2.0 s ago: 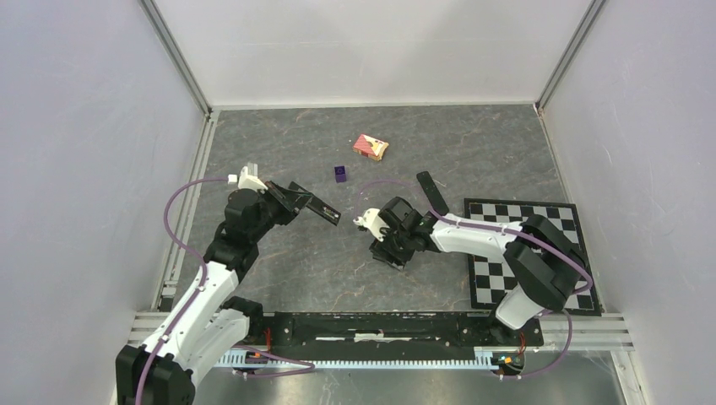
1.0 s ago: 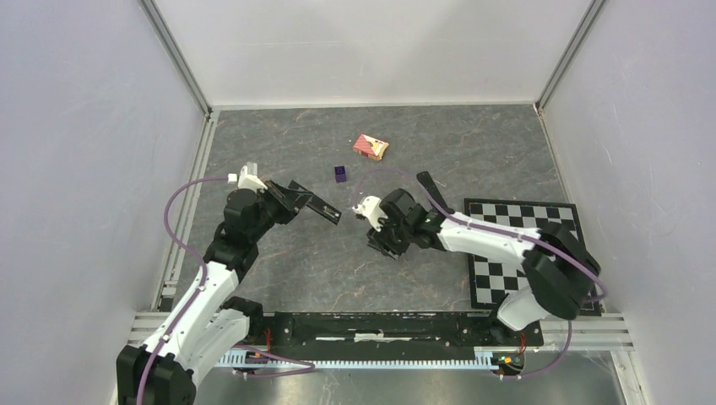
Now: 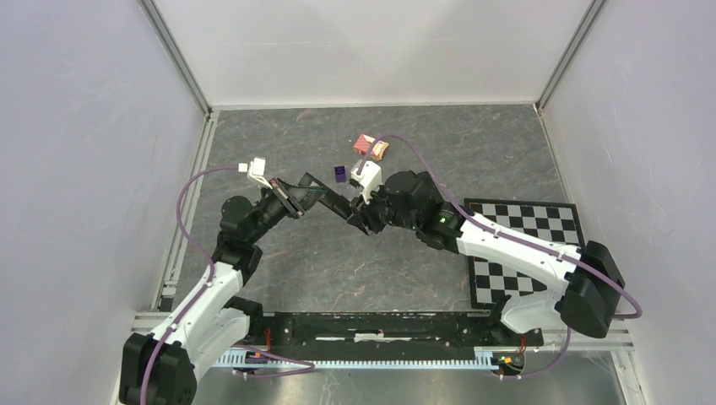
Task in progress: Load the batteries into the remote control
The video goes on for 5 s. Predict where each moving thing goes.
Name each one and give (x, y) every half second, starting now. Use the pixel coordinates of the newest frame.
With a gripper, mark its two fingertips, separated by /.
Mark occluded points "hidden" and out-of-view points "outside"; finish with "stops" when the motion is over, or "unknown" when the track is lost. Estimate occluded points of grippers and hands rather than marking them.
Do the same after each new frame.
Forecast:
black remote control: (331, 199) (330, 200) (329, 202) (331, 208) (335, 215) (335, 225) (328, 226) (325, 225) stops
black battery cover: (359, 224) (358, 224) (357, 224) (358, 222) (359, 259) (354, 336) (354, 336) (354, 338) (354, 341) (353, 342) (343, 341)
robot's left gripper: (325, 188)/(326, 188) (327, 191)/(328, 191) (328, 193)/(329, 192) (328, 193)/(329, 192) (334, 208)/(335, 206) (331, 217)/(332, 215) (323, 219)/(324, 217) stops
robot's right gripper: (349, 218)/(356, 208) (348, 222)/(354, 211) (348, 222)/(352, 215) (349, 219)/(354, 213) (358, 229)/(363, 224) (362, 242)/(374, 231) (359, 309)/(362, 289) (351, 326)/(350, 311) (347, 330)/(346, 323) (343, 335)/(340, 323) (337, 328)/(337, 328)

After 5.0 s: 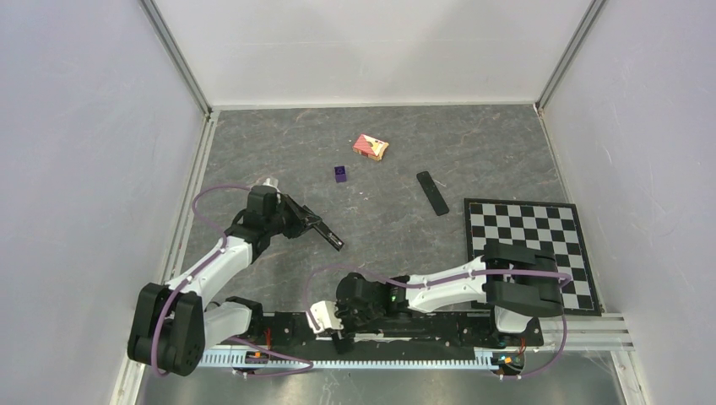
black remote control: (322, 228) (320, 227) (336, 240) (330, 241) (326, 245) stops
black battery cover: (342, 341) (349, 278) (375, 241) (376, 239) (374, 240) (368, 234) (364, 227) (368, 214) (374, 184) (377, 171) (381, 169)
robot's left gripper: (317, 221)/(319, 219) (317, 221)/(318, 219) (331, 233)/(333, 232) (319, 237)/(323, 229) (304, 255)/(313, 232) (321, 246)/(338, 230) (356, 229)/(362, 227) (365, 224)/(365, 224) (369, 182)/(369, 182) (374, 174)/(374, 174) (371, 162)/(379, 186)
robot's right gripper: (337, 326)/(337, 326) (355, 264)/(355, 264) (387, 236)/(387, 236) (388, 236)/(388, 236) (386, 236)/(386, 236) (380, 231)/(380, 231) (371, 222)/(371, 222) (369, 219)/(388, 211) (385, 184)/(397, 191) (386, 167)/(389, 177) (386, 169)/(386, 169)

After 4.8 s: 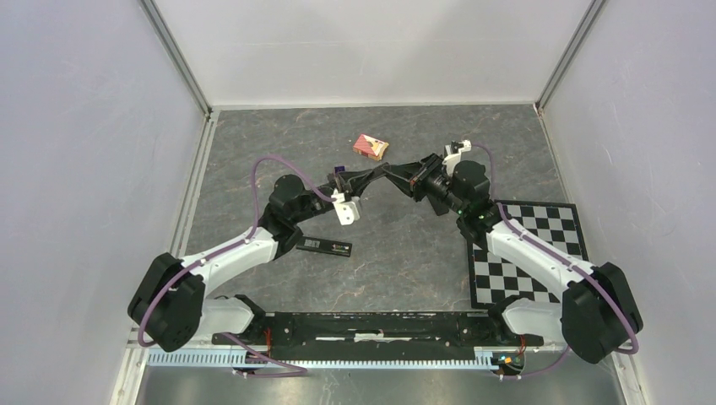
black battery cover: (379, 170) (384, 168) (388, 174) (390, 180) (378, 199) (368, 219) (364, 233) (364, 233) (364, 230) (363, 231) (356, 242)
robot's left gripper: (375, 172)/(376, 176) (365, 170)/(383, 198) (379, 187)/(385, 185) (386, 181)/(386, 181) (372, 191)/(372, 191) (363, 221)/(363, 221) (361, 229)/(361, 229) (361, 230)/(361, 230) (360, 230)/(361, 229) (320, 204)/(337, 195) (278, 224)/(301, 209)
robot's right gripper: (384, 169)/(384, 170) (391, 165)/(391, 165) (398, 171)/(398, 171) (395, 180)/(395, 180) (392, 196)/(405, 184) (376, 238)/(380, 205) (371, 249)/(370, 226) (370, 246)/(369, 224) (369, 240)/(369, 225) (369, 240)/(370, 225) (355, 252)/(355, 239)

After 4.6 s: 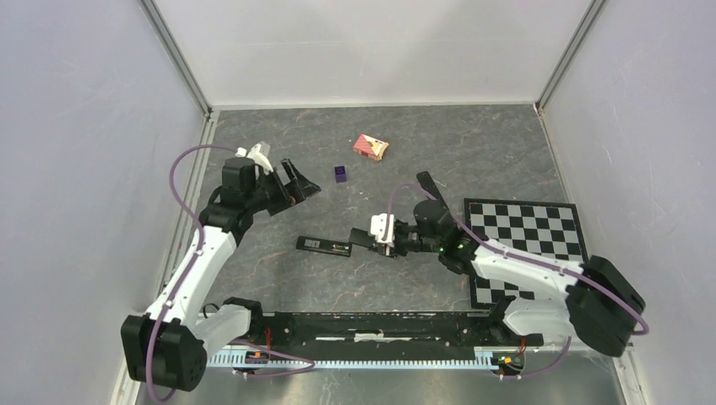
black battery cover: (362, 238) (354, 243) (345, 248) (345, 246) (346, 246) (345, 249) (344, 249) (344, 249) (342, 251) stops
robot's left gripper: (297, 199)/(319, 188) (277, 231)/(299, 215) (276, 235)/(297, 217) stops
robot's right gripper: (368, 247)/(369, 233) (349, 250)/(348, 237) (348, 255)/(347, 243) (347, 254)/(347, 241) (348, 253)/(348, 241) (348, 254)/(349, 242) (348, 256)/(348, 244) (349, 256)/(349, 245) (347, 258)/(348, 246) (347, 259)/(348, 248) (346, 265)/(347, 249)

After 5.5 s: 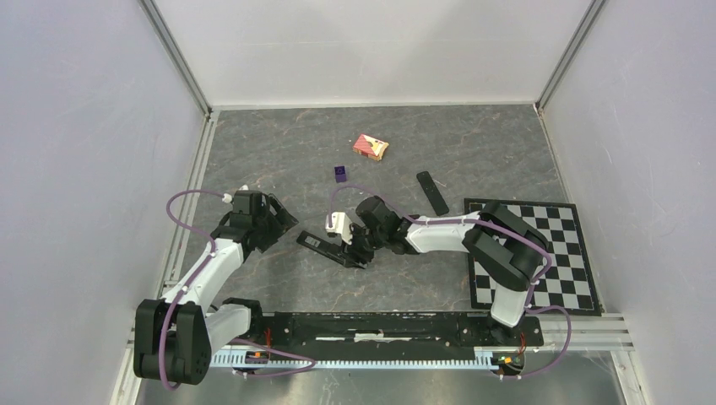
robot's left gripper: (276, 238)/(295, 221) (276, 240)/(296, 223) (276, 240)/(296, 222) (276, 239)/(296, 222) (276, 239)/(296, 222) (276, 239)/(295, 222) (274, 240)/(295, 221) (267, 235)/(289, 215) (287, 247)/(304, 230) stops
robot's right gripper: (344, 265)/(346, 250) (339, 265)/(344, 243) (336, 261)/(341, 243) (334, 258)/(336, 247) (334, 259)/(337, 240) (336, 261)/(339, 241) (331, 253)/(338, 229) (339, 224)/(345, 215) (330, 249)/(338, 231) (335, 243)/(344, 232) (338, 243)/(342, 237)

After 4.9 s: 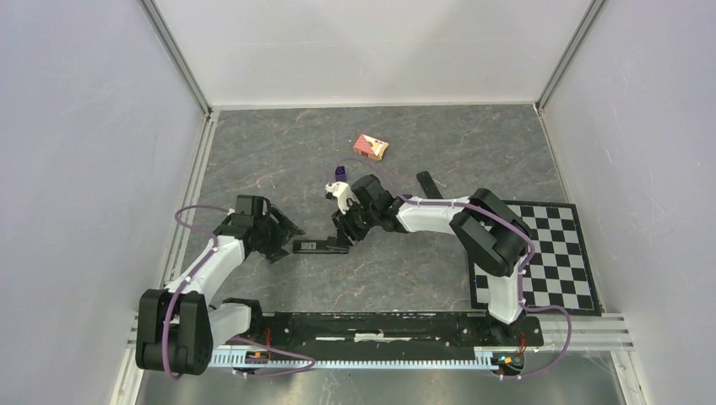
robot's right gripper: (337, 243)/(342, 236) (338, 250)/(341, 243) (337, 252)/(343, 231) (336, 261)/(339, 237) (335, 261)/(337, 243) (333, 258)/(335, 244) (334, 262)/(336, 241) (341, 253)/(343, 230) (347, 260)/(344, 240) (346, 251)/(345, 241) (352, 247)/(352, 239)

